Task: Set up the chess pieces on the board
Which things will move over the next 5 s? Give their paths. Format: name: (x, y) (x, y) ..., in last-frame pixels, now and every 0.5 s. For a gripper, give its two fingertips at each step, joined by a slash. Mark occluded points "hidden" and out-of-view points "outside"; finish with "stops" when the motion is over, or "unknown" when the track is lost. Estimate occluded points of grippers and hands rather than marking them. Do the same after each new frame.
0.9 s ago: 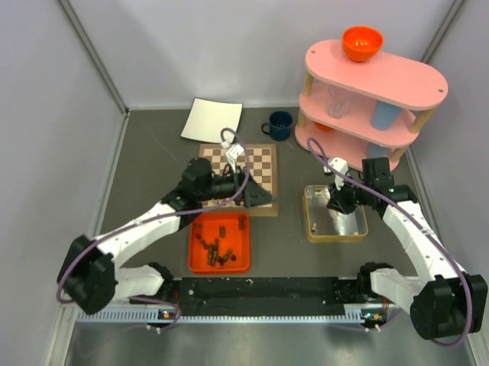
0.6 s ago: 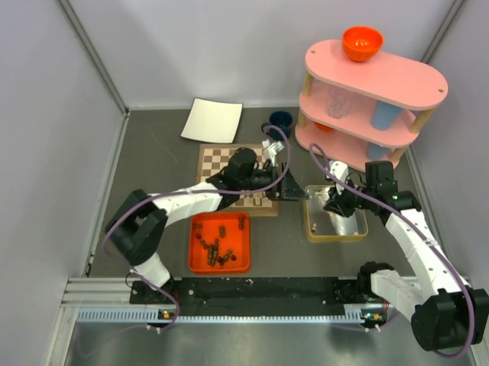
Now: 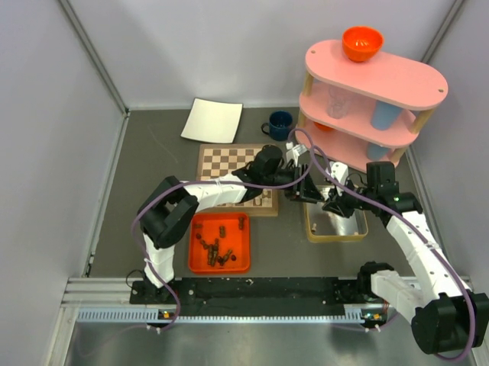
light wooden chess pawn: (322, 199) (322, 199) (320, 198) hidden hidden hidden hidden hidden hidden hidden (231, 194)
robot's left gripper: (318, 201)/(325, 199) (323, 199)/(323, 199) (309, 185)/(309, 185) (246, 175)/(246, 175) (227, 184)/(227, 184) (232, 184)/(232, 184) (232, 188)/(232, 188) (232, 190)/(233, 190) (231, 190)/(232, 191) (229, 191)/(233, 192) (226, 191)/(234, 192)
robot's right gripper: (324, 206)/(325, 203) (324, 206)/(325, 204) (328, 206)/(329, 204) (330, 214)/(332, 212) (328, 218)/(340, 207) stops

